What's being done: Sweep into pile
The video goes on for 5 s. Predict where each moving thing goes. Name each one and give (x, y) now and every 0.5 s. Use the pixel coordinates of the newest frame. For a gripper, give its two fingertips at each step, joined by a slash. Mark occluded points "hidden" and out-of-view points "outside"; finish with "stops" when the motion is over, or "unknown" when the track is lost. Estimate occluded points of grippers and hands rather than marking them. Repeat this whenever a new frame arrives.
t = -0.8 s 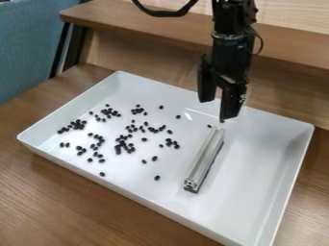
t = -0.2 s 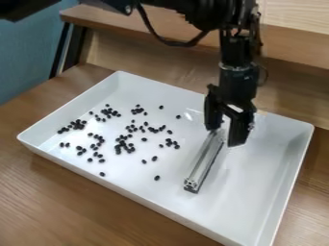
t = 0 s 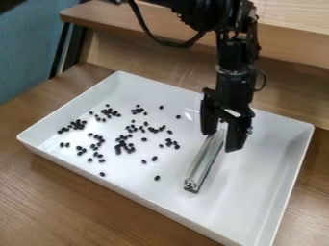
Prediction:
silver aluminium bar: (205, 159) (205, 159) (205, 159) (205, 159) (205, 159) (204, 160) (195, 163) (180, 166) (173, 157) (145, 146) (122, 135)
black beans: (119, 135) (119, 135) (119, 135) (119, 135) (119, 135) (119, 135) (119, 135) (119, 135) (119, 134) (115, 131) (109, 128)
black robot gripper: (208, 134)/(232, 151) (191, 132)/(218, 151) (182, 138)/(215, 154) (180, 151)/(214, 164) (187, 157)/(215, 167) (194, 159)/(214, 168) (187, 162)/(204, 172) (173, 164)/(189, 176) (168, 156)/(181, 168) (141, 144)/(154, 155) (119, 132)/(132, 143)

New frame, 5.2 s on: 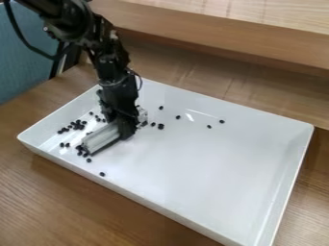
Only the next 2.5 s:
silver aluminium bar: (115, 130) (107, 121) (104, 119) stops
black robot gripper: (113, 128)/(126, 139) (103, 117)/(117, 127) (100, 114)/(117, 126) (97, 111)/(121, 125) (89, 96)/(112, 104) (88, 94)/(111, 100)

